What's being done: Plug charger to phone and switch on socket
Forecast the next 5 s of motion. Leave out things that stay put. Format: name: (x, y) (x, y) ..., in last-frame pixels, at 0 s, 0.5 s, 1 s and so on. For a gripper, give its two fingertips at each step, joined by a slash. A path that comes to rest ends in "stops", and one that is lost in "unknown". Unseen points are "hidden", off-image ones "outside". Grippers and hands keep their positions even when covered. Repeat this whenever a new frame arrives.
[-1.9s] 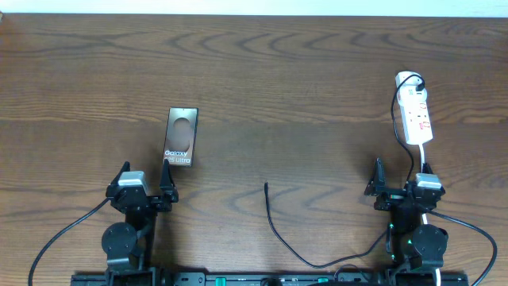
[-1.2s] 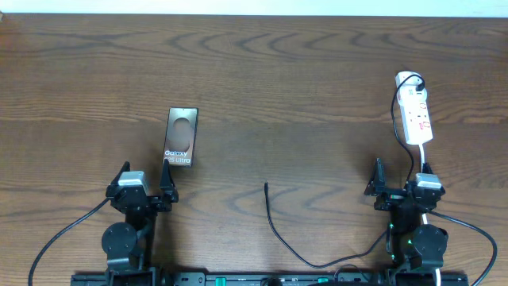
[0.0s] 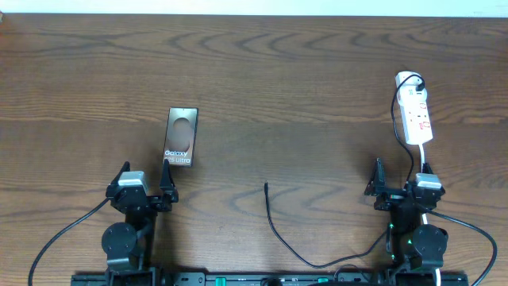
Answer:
robot's left gripper: (130, 164)/(166, 163) (130, 164)/(166, 163) (130, 164)/(166, 163) (130, 164)/(166, 163) (130, 164)/(166, 163) (130, 164)/(166, 163) (128, 162)/(164, 161) (123, 134)/(160, 131) (133, 124)/(167, 119) (136, 130)/(170, 124) (142, 119)/(183, 116)

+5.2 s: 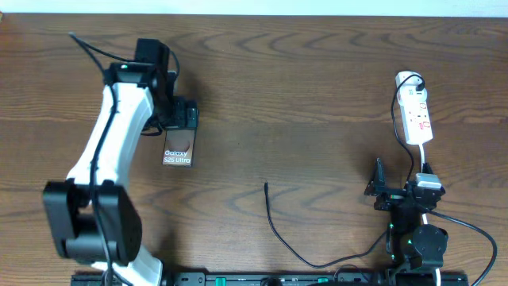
robot's left gripper: (151, 127)/(191, 125) (154, 133)/(192, 131) (155, 137)/(193, 136) (155, 140)/(193, 138) (157, 143)/(194, 141) (158, 134)/(195, 132) (162, 135)/(198, 134) stops

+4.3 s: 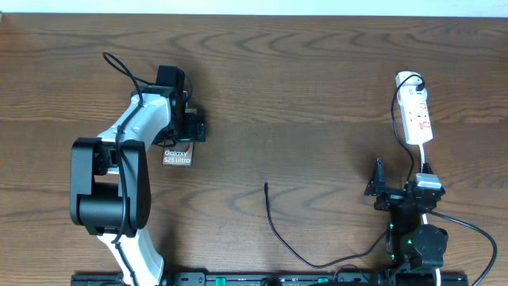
Galaxy S25 Ultra phone: (181, 137) (181, 137) (181, 137) (181, 137) (182, 137) (182, 137) (182, 137) (181, 137) (185, 121) (219, 111) (238, 104)
robot's left gripper: (163, 139)/(198, 138) (165, 138)/(199, 137) (165, 138)/(200, 137) (167, 139)/(198, 138) (169, 139)/(196, 138) (169, 139)/(196, 138) (169, 139)/(196, 138) (168, 137)/(195, 136) (171, 121)/(199, 119) (211, 119)/(231, 105) (236, 115)/(245, 89)

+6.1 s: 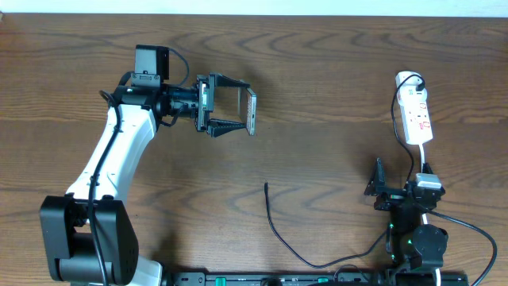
Galaxy S25 Ultra phone: (247, 107) (247, 107) (247, 107) (247, 107) (247, 107) (247, 107) (245, 107) (242, 105) (238, 100) (235, 91) (233, 83)
robot's left gripper: (246, 122)/(249, 87) (247, 122)/(249, 87) (247, 122)/(249, 87) (247, 122)/(249, 87) (247, 122)/(249, 87) (247, 122)/(249, 87) (247, 122)/(249, 87) (244, 120)/(248, 87) (230, 112)/(240, 86) (226, 93)/(238, 71) (227, 91)/(238, 68)

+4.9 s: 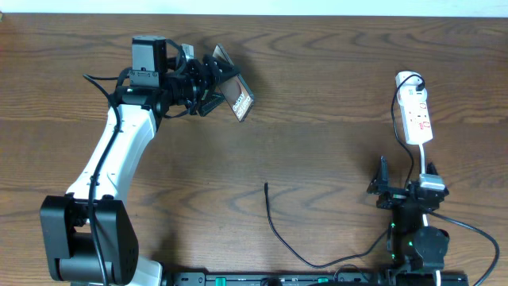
Galaxy S25 Ultra phone: (233, 83) (233, 80) (234, 77) (238, 79) (241, 80) (251, 83) (262, 87) (278, 91) (287, 93) stops
robot's left gripper: (226, 93)/(238, 70) (228, 89)/(238, 65) (228, 88)/(238, 64) (228, 88)/(237, 62) (233, 89)/(243, 64) (245, 94)/(256, 69) (255, 98)/(268, 74) (271, 103)/(285, 80) (279, 105)/(295, 83) stops
robot's right gripper: (383, 157)/(428, 163) (356, 153)/(389, 147) (311, 129)/(322, 116) (291, 136)/(297, 112) (268, 129)/(289, 108) (270, 119)/(294, 100) (271, 116)/(294, 100) (274, 108)/(299, 98) (277, 106)/(297, 99) (281, 105)/(294, 101) (288, 103)/(288, 103)

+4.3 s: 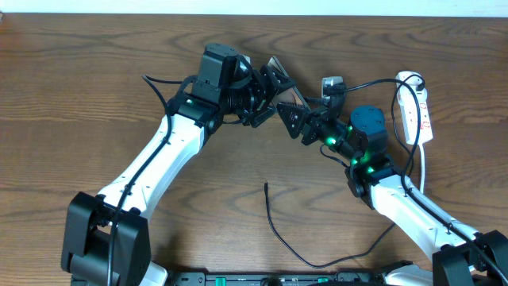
Galaxy S25 Ultra phone: (288, 94) (287, 94) (287, 95) (289, 95) (298, 97) (303, 96) (303, 93) (299, 87) (286, 86) (276, 85) (273, 86)
robot's left gripper: (279, 106)/(295, 83) (280, 106)/(296, 84) (280, 106)/(296, 83) (280, 108)/(299, 82) (279, 102)/(294, 75) (264, 88)/(273, 62) (260, 85)/(271, 60) (258, 80)/(271, 56) (261, 78)/(276, 54) (258, 76)/(274, 52) (259, 74)/(270, 55)
robot's right gripper: (279, 106)/(295, 100) (283, 104)/(292, 101) (288, 103)/(288, 103) (290, 104)/(290, 104) (301, 103)/(301, 103) (309, 102)/(309, 102) (307, 98)/(307, 98) (308, 90)/(308, 90) (293, 90)/(293, 90) (278, 94)/(278, 94) (274, 93)/(274, 93)

